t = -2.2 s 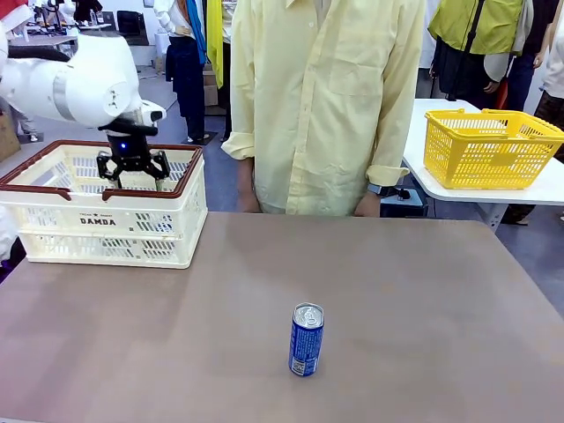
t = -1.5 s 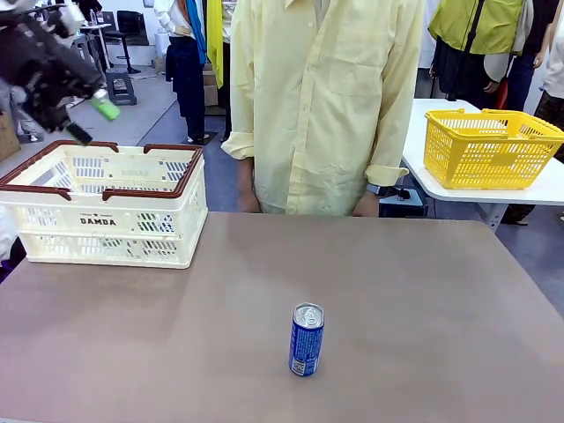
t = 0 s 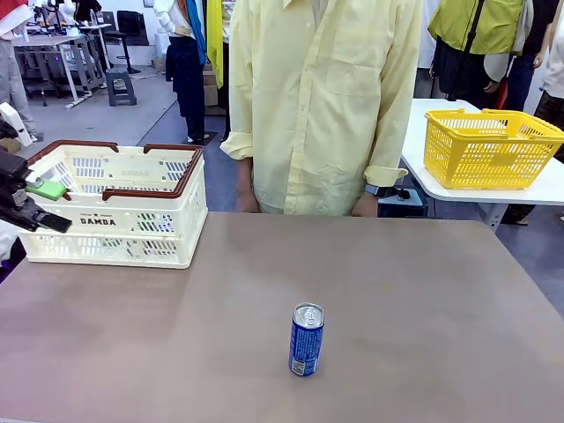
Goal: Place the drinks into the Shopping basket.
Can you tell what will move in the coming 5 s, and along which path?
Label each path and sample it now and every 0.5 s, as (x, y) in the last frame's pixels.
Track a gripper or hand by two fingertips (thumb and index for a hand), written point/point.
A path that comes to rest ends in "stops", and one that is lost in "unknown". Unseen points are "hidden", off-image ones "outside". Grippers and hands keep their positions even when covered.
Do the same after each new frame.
blue drink can: (307, 340) (307, 340) (307, 340) (307, 340) (307, 340) (307, 340) (307, 340) (307, 340) (307, 340) (305, 340) (303, 329)
robot's left gripper: (59, 196)/(66, 226) (106, 185)/(94, 222) (255, 249)/(199, 253) (325, 269)/(266, 259) (357, 310)/(297, 303) (348, 309)/(289, 303) (325, 322)/(270, 317) (333, 332)/(280, 327) (332, 332)/(280, 327) (322, 335)/(291, 332) (322, 325)/(290, 322)

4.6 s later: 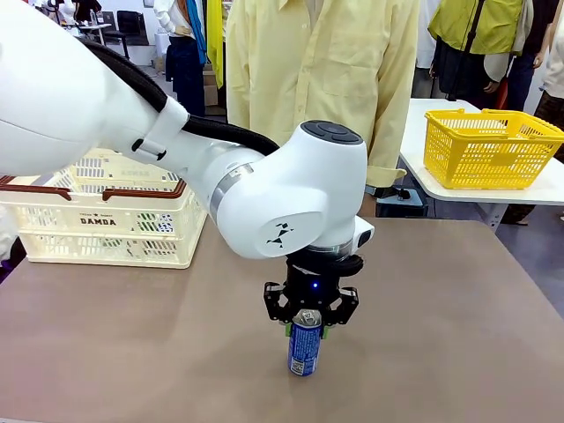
blue drink can: (305, 340) (281, 302) (172, 170) (115, 176) (75, 155) (54, 140) (57, 143) (60, 146) (85, 167) (83, 188) (86, 199)
human hand on the right: (351, 219)/(358, 228) (350, 219)/(357, 228) (350, 219)/(357, 228) (349, 217)/(356, 228) (333, 95)/(331, 106) (321, 4)/(313, 15) outside outside outside outside (325, 162)/(327, 179)
robot's left gripper: (322, 335)/(291, 331) (319, 309)/(287, 307) (182, 158)/(148, 166) (110, 163)/(75, 174) (116, 159)/(81, 169) (33, 93)/outside (57, 129)/(27, 130) (59, 128)/(30, 129) (89, 157)/(67, 154) (88, 182)/(67, 178) (91, 192)/(71, 190)

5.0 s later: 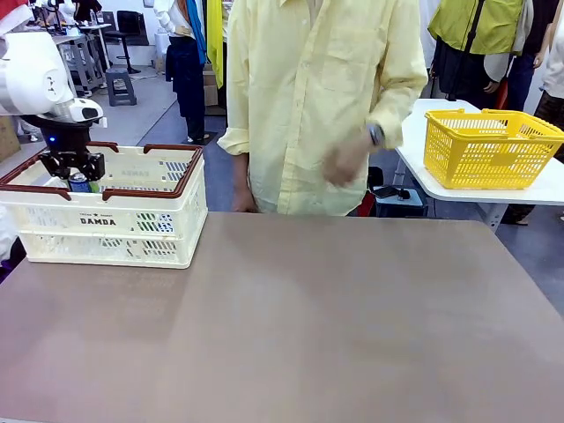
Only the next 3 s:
human hand on the right: (325, 162)/(327, 179) (349, 207)/(354, 218) (347, 217)/(354, 227) (345, 218)/(352, 228) stops
robot's left gripper: (91, 192)/(71, 190) (97, 187)/(67, 184) (95, 168)/(60, 167) (63, 108)/(43, 135) outside outside outside

